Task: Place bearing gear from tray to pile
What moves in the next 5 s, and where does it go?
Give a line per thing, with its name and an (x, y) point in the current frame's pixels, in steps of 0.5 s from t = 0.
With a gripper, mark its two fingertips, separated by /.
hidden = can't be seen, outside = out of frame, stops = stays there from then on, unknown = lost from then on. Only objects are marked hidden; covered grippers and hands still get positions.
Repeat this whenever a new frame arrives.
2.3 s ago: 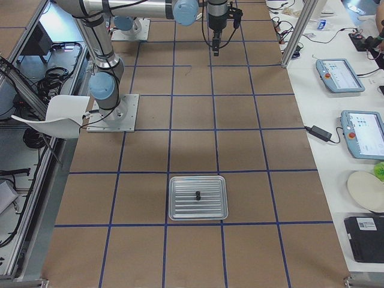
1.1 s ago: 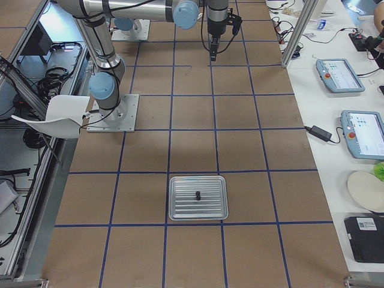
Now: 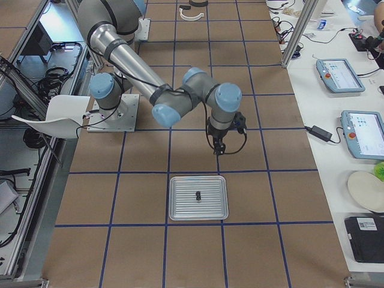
small black bearing gear: (198, 198) (198, 198) (198, 198) (198, 198) (198, 198) (198, 198) (198, 198) (198, 198) (198, 198) (198, 198) (205, 187)
robot's right gripper: (211, 135)/(216, 153) (204, 176)/(207, 195) (203, 184)/(207, 203) (201, 185)/(204, 203) (198, 188)/(207, 204) (193, 190)/(208, 201) (192, 194)/(209, 197) (193, 197)/(210, 197) (197, 198)/(207, 198) (198, 198)/(205, 198) (200, 199)/(205, 198)

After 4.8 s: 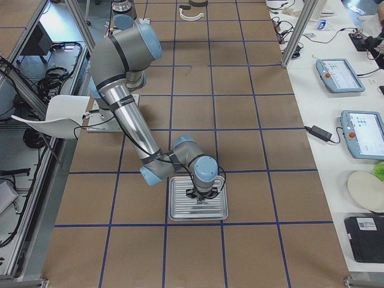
small black bearing gear: (198, 198) (216, 169) (232, 140) (227, 106) (222, 71) (218, 60) (214, 63) stops
robot's left gripper: outside outside outside outside outside outside outside outside outside/(217, 7) (221, 25)/(222, 33) (221, 43)/(221, 52)
robot's right gripper: (199, 199)/(204, 199) (210, 187)/(215, 187) (232, 137)/(237, 139) (236, 83)/(239, 86) (223, 56)/(225, 59) (215, 57)/(216, 60) (213, 55)/(217, 63) (221, 54)/(224, 66) (231, 74)/(233, 89) (223, 111)/(225, 127) (216, 153)/(218, 172)

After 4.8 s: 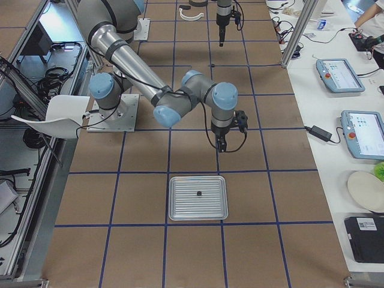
small black bearing gear: (212, 65) (212, 65) (212, 65) (212, 65) (212, 65) (213, 64) (219, 41) (224, 22) hidden hidden hidden
small black bearing gear: (199, 193) (199, 193) (199, 193) (199, 193) hidden hidden hidden hidden hidden hidden (200, 201)
robot's left gripper: (222, 37)/(222, 45) (220, 51)/(219, 60) (218, 57)/(217, 65) (217, 58)/(215, 66) (215, 59)/(214, 66) (214, 62)/(214, 65) (217, 53)/(216, 56) (226, 16)/(225, 18) outside outside outside
robot's right gripper: (217, 136)/(220, 154) (212, 167)/(214, 186) (206, 175)/(209, 193) (201, 182)/(203, 199) (197, 188)/(199, 201) (197, 189)/(198, 201) (197, 189)/(198, 201) (198, 191)/(199, 201) (198, 192)/(199, 201) stops

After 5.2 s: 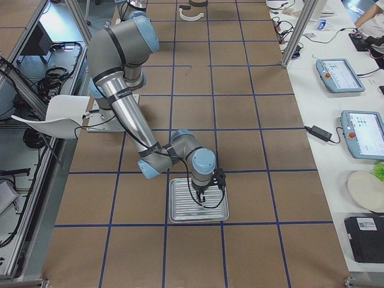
small black bearing gear: (200, 201) (207, 156) (214, 111) (214, 75) (210, 61) (210, 65) stops
robot's left gripper: outside outside/(200, 1) (197, 5)/(197, 7) (195, 7)/(195, 8) (196, 8)/(196, 10) (196, 7)/(196, 10) outside/(209, 2) outside/(223, 1) (226, 13)/(226, 21) (222, 34)/(222, 43) (218, 49)/(217, 58)
robot's right gripper: (199, 193)/(199, 197) (209, 165)/(209, 169) (219, 108)/(219, 112) (214, 69)/(213, 72) (211, 55)/(210, 57) (213, 54)/(211, 58) (220, 44)/(218, 55) (237, 32)/(235, 43) (237, 32)/(237, 43) (222, 43)/(222, 53) (225, 39)/(225, 51)

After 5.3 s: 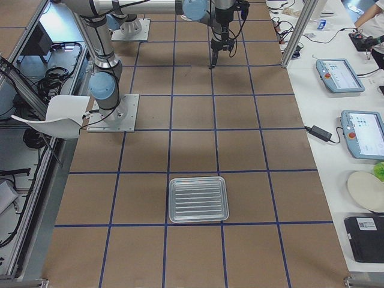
robot's left gripper: (214, 56)/(213, 65) (212, 61)/(211, 68) (211, 62)/(210, 69) (211, 65)/(210, 67) (214, 54)/(214, 56) (222, 16)/(222, 18) outside outside outside (199, 5)/(198, 6) (197, 6)/(197, 7)

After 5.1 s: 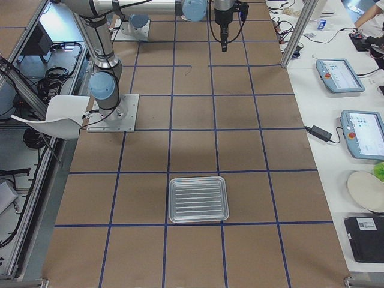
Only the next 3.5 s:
robot's left gripper: (197, 6)/(197, 7) (197, 6)/(196, 7) (196, 6)/(196, 8) (196, 5)/(195, 8) outside/(203, 0) outside outside outside
robot's right gripper: (225, 39)/(224, 51) (224, 38)/(224, 50) (219, 31)/(218, 44) (219, 33)/(219, 46) (221, 34)/(220, 46) (222, 37)/(222, 48) stops

